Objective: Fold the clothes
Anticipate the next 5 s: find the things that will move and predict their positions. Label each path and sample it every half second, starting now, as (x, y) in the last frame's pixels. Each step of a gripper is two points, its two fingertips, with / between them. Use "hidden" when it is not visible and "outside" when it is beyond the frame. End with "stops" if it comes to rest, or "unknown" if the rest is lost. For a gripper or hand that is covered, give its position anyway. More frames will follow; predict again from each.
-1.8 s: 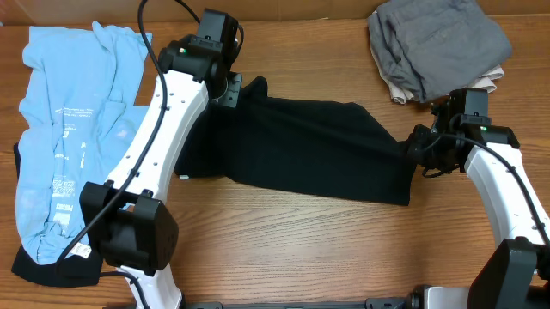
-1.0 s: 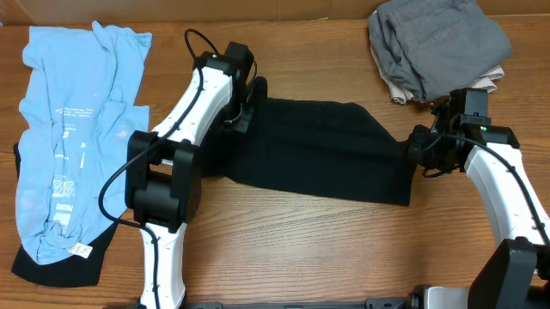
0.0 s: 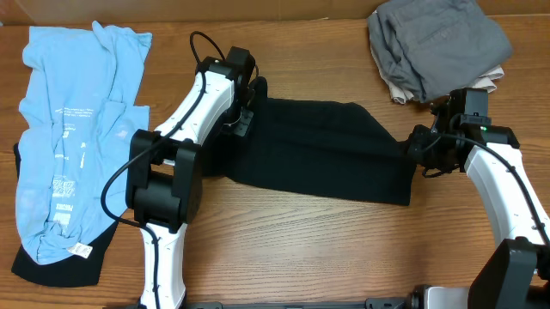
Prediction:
black t-shirt: (290, 144) (291, 145) (292, 146) (292, 147) (295, 104) (276, 108) (279, 146) (286, 113) (240, 43) (247, 27) (273, 56)
robot's left gripper: (217, 130)/(238, 138) (222, 133)/(235, 138) (223, 138)/(223, 138) (220, 104)/(220, 105) (182, 41)/(182, 41) (77, 48)/(77, 48) (37, 74)/(37, 74) outside outside outside (131, 53)/(131, 53)
robot's right gripper: (409, 151)/(409, 151) (409, 152)/(409, 152) (409, 152)/(409, 152) (410, 152)/(411, 152) (444, 98)/(444, 98) (486, 80)/(486, 80) (510, 110)/(510, 110) (451, 17)/(451, 17) outside outside (416, 45)/(417, 45)

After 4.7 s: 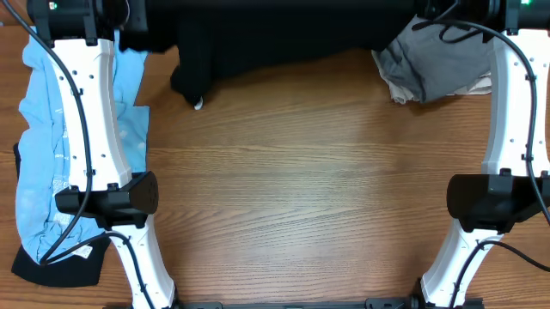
black t-shirt: (271, 34) (275, 71) (279, 107) (282, 133) (282, 141) (283, 145) (284, 148) (284, 149) (284, 147) stops
robot's left gripper: (123, 12)/(123, 12) (138, 68)/(139, 68) (135, 146)/(136, 146) (160, 208)/(161, 208) (163, 216)/(164, 216) (167, 232)/(167, 232) (170, 203)/(170, 203) (179, 179)/(179, 178) (185, 171)/(185, 171) (153, 162)/(194, 153) (142, 55)/(191, 53)
robot's right gripper: (420, 6)/(420, 6) (420, 68)/(420, 69) (426, 122)/(426, 122) (432, 189)/(432, 189) (423, 214)/(423, 214) (428, 222)/(428, 222) (420, 209)/(421, 209) (410, 178)/(410, 179) (408, 163)/(409, 164) (399, 152)/(427, 169) (414, 106)/(446, 118)

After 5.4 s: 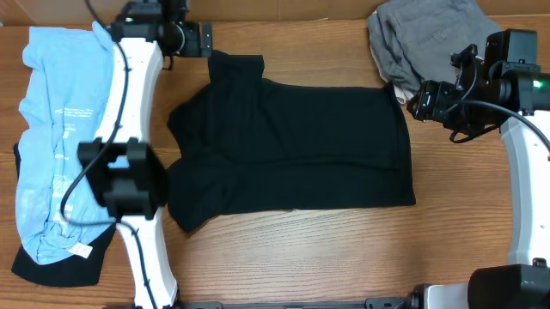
robot's left gripper: (171, 42)/(210, 42) (195, 40)/(229, 42) (203, 54)/(232, 57) (205, 48)/(228, 50) (219, 53)/(222, 53) (217, 48)/(217, 48) (205, 14)/(205, 14) stops
robot's right gripper: (409, 108)/(442, 118) (410, 108)/(442, 118) (412, 107)/(445, 117) (415, 104)/(444, 113) (415, 104)/(444, 112) (406, 90)/(431, 96) (387, 84)/(409, 87) (369, 83)/(389, 85) (368, 82)/(387, 83) (379, 69)/(398, 70) (374, 79)/(393, 80)

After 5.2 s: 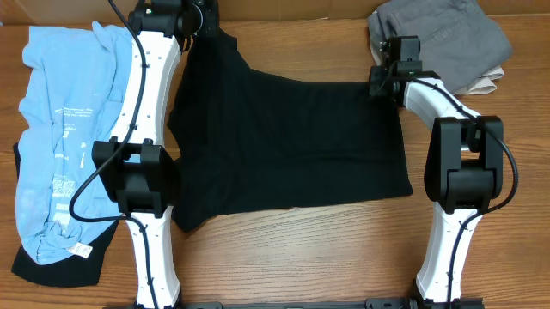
black t-shirt: (282, 140) (282, 140) (282, 140) (282, 141) (281, 153) (279, 163) stops
robot's left gripper: (207, 15)/(207, 15) (207, 15)/(207, 15) (207, 16)/(207, 16) (206, 33)/(207, 33) (190, 77)/(190, 77) (180, 118)/(180, 118) (176, 144)/(195, 144) (160, 104)/(198, 106) (158, 47)/(204, 48) stops
robot's right gripper: (376, 79)/(391, 80) (387, 77)/(388, 77) (389, 73)/(389, 73) (392, 74)/(392, 74) (408, 112)/(408, 112) (415, 129)/(415, 129) (398, 140)/(422, 151) (397, 141)/(429, 157) (393, 144)/(424, 161) (392, 154)/(421, 167) (389, 156)/(413, 166)

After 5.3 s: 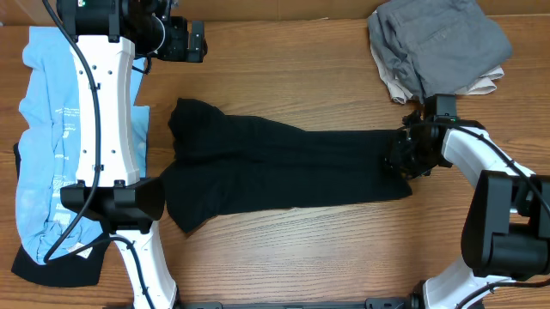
black t-shirt: (278, 167) (300, 166) (317, 165) (312, 165) (293, 164) (284, 164) (284, 164) (284, 164) (284, 164) (285, 164) (279, 162)
robot's left gripper: (160, 48)/(205, 49) (160, 49)/(205, 49) (160, 49)/(205, 50) (160, 49)/(205, 50) (160, 46)/(205, 47) (160, 46)/(205, 46) (167, 59)/(210, 60) (220, 116)/(251, 121) (214, 149)/(244, 152) (223, 151)/(247, 155) (234, 152)/(235, 152)
robot's right gripper: (382, 161)/(395, 166) (415, 174)/(416, 174) (433, 167)/(434, 168) (418, 153)/(419, 153) (362, 147)/(363, 148) (308, 142)/(337, 146) (319, 136)/(356, 142) (362, 124)/(399, 135) (364, 124)/(402, 134) (364, 121)/(402, 131) (368, 129)/(369, 129)

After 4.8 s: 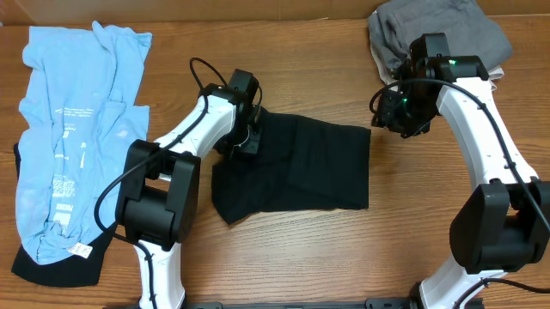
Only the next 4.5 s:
black t-shirt: (287, 163) (268, 160) (262, 158) (272, 159) (294, 152) (307, 151) (313, 150) stops
robot's left gripper: (242, 153)/(243, 153) (222, 154)/(223, 154) (217, 146)/(217, 146) (248, 143)/(248, 144) (289, 126)/(290, 126) (314, 135)/(315, 135) (312, 129)/(347, 143) (307, 41)/(350, 50) outside (154, 1)/outside
robot's right gripper: (375, 124)/(388, 128) (338, 150)/(338, 150) (333, 160)/(333, 160) (334, 161)/(334, 161) (335, 163)/(335, 163) (337, 162)/(337, 162) (416, 82)/(416, 82) (446, 89)/(448, 90) (335, 112)/(349, 112) (297, 158)/(312, 156)

